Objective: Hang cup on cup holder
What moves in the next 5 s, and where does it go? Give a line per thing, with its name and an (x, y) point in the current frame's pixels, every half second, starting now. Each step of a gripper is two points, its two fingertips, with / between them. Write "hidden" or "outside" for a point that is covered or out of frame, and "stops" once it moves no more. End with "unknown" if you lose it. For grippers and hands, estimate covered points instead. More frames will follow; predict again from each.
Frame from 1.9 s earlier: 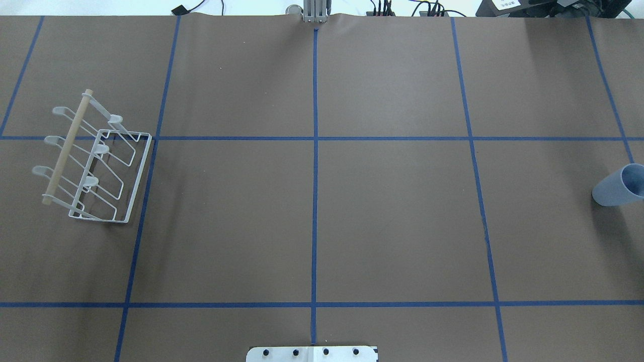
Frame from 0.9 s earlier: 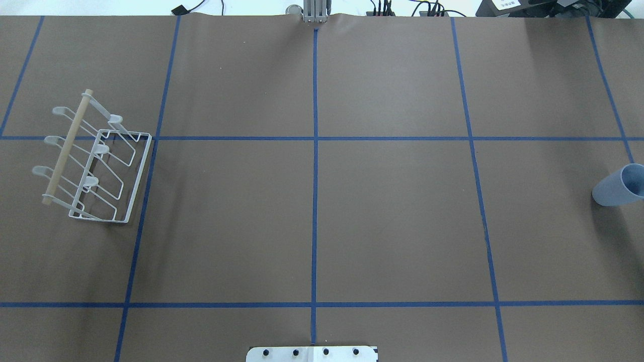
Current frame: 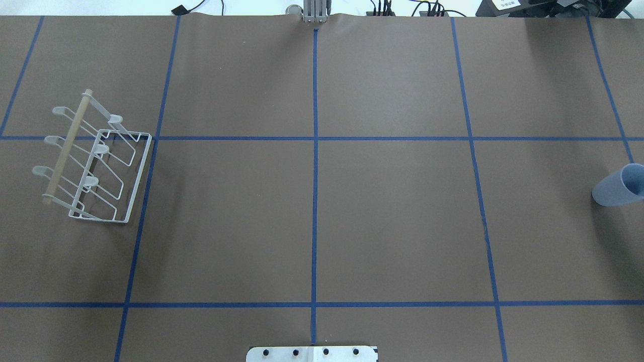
light blue cup: (620, 185) (620, 185) (620, 185) (619, 184) (613, 178) (561, 132) (482, 111) (430, 110) (410, 131) (399, 148) (391, 159)
robot's left gripper: outside outside outside outside outside outside outside outside (34, 106)/(49, 86) (135, 111)/(144, 76) (238, 126)/(244, 81)
robot's right gripper: outside (643, 174)/outside (639, 184)/outside (642, 185)/outside (635, 177)/(637, 177) (587, 133)/(589, 133) (504, 109)/(505, 109) (444, 118)/(446, 119) (427, 140)/(427, 141) (421, 159)/(422, 159) (410, 167)/(410, 168)

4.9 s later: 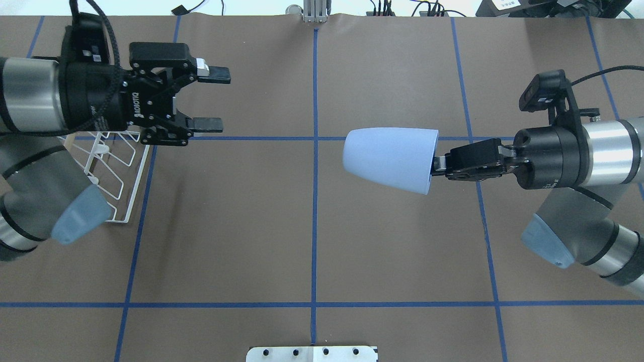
light blue cup: (391, 159) (389, 160) (387, 161) (384, 166) (380, 171) (379, 176) (379, 178) (380, 180) (373, 186) (340, 158) (278, 115)
robot's left gripper: (220, 121)/(227, 77) (279, 137)/(283, 89) (307, 150)/(311, 99) (325, 170)/(330, 120) (340, 183)/(347, 138) (353, 188)/(363, 142) (359, 185)/(369, 146) (358, 186)/(367, 148) (354, 190)/(364, 152) (321, 168)/(333, 134) (259, 112)/(280, 86)
robot's right gripper: (412, 167)/(412, 168) (407, 165)/(407, 166) (405, 171)/(405, 171) (402, 175)/(402, 176) (399, 180)/(399, 181) (397, 185)/(397, 186) (399, 187)/(399, 187) (403, 187)/(400, 193) (436, 192)/(425, 201) (484, 152)/(475, 164) (520, 84)/(530, 97)

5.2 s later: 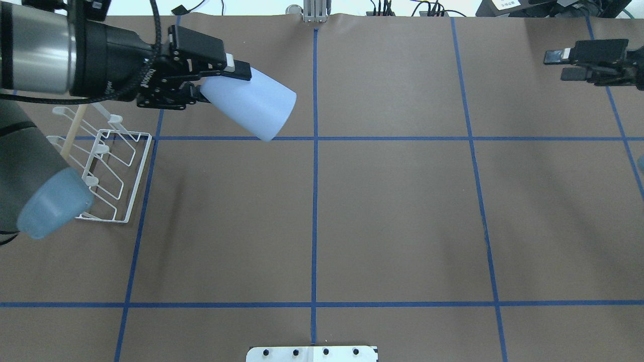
light blue cup: (251, 102) (165, 74) (100, 70) (81, 82) (88, 77) (100, 82) (106, 92) (108, 101) (109, 108) (119, 120) (132, 132)
robot's left gripper: (230, 97)/(253, 75) (137, 62)/(163, 49) (63, 51)/(99, 53) (50, 62)/(88, 67) (62, 55)/(99, 60) (77, 58)/(112, 64) (83, 69)/(117, 75) (90, 83)/(124, 89) (92, 90)/(124, 96) (88, 92)/(128, 100) (74, 75)/(118, 81)
robot's right gripper: (541, 60)/(557, 75) (615, 23)/outside outside outside outside outside outside outside stops

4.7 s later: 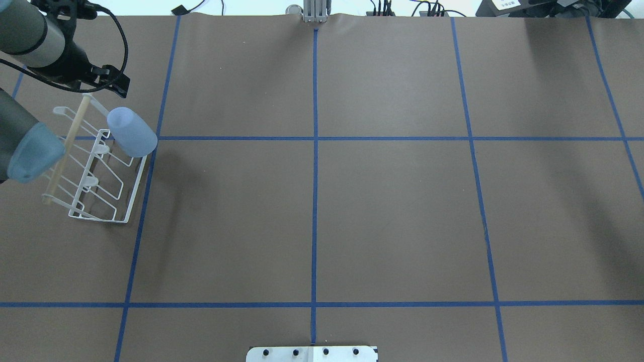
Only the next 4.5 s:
robot's left gripper: (83, 86)/(126, 93) (55, 64)/(100, 68) outside/(5, 79) outside outside outside outside outside stops

